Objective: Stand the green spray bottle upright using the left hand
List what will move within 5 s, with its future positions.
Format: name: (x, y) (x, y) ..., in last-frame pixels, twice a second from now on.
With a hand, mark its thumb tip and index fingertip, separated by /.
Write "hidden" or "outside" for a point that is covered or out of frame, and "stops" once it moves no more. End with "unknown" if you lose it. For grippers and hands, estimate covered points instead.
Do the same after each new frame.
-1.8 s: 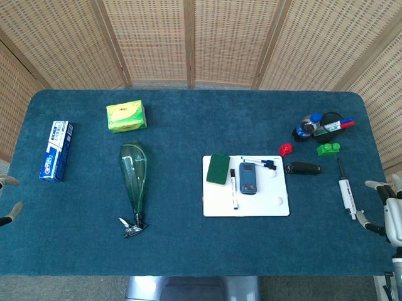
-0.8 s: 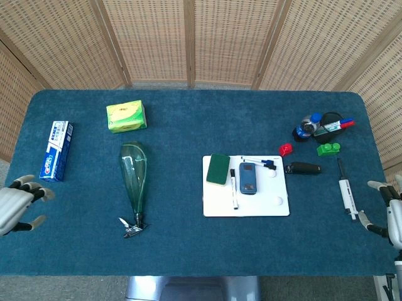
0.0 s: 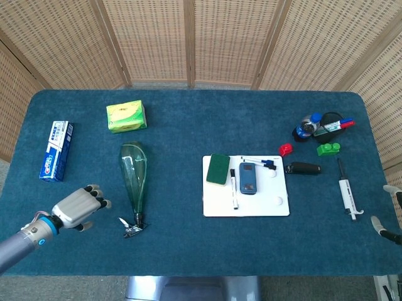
green spray bottle: (134, 181) (134, 181) (138, 180) (143, 179) (150, 176) stops
left hand: (92, 224)/(110, 206) (102, 220)/(120, 204) (111, 221)/(131, 201) (122, 222)/(142, 198) (136, 221)/(156, 194) (143, 217)/(161, 189) (139, 203)/(157, 179) (154, 201)/(173, 180) (161, 202)/(179, 182) (163, 202)/(181, 185) (165, 198)/(180, 188)
right hand: (373, 217)/(384, 187) (383, 219)/(395, 189) (386, 221)/(399, 190) (390, 222)/(401, 192) (393, 223)/(401, 193) (393, 224)/(401, 194) (392, 223)/(401, 193) (398, 226)/(401, 196) (400, 228)/(401, 198) outside outside

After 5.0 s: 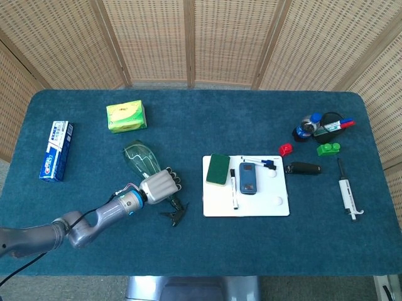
green spray bottle: (151, 176) (148, 170) (148, 159) (133, 157) (145, 163) (155, 169) (157, 174) (154, 177) stops
left hand: (165, 198)/(180, 188) (168, 188)/(181, 178) (156, 167)/(163, 150) (133, 154)/(134, 132) (141, 155)/(146, 137) (151, 163)/(158, 144) (155, 173)/(162, 153) (152, 177)/(158, 154) (149, 177)/(154, 148) (140, 178)/(149, 142) (129, 178)/(138, 139)
right hand: outside outside (396, 224)/(401, 194) (386, 220)/(401, 190) (387, 220)/(401, 190) (388, 221)/(401, 191) (388, 221)/(401, 191) (386, 220)/(401, 190) (385, 220)/(401, 190) stops

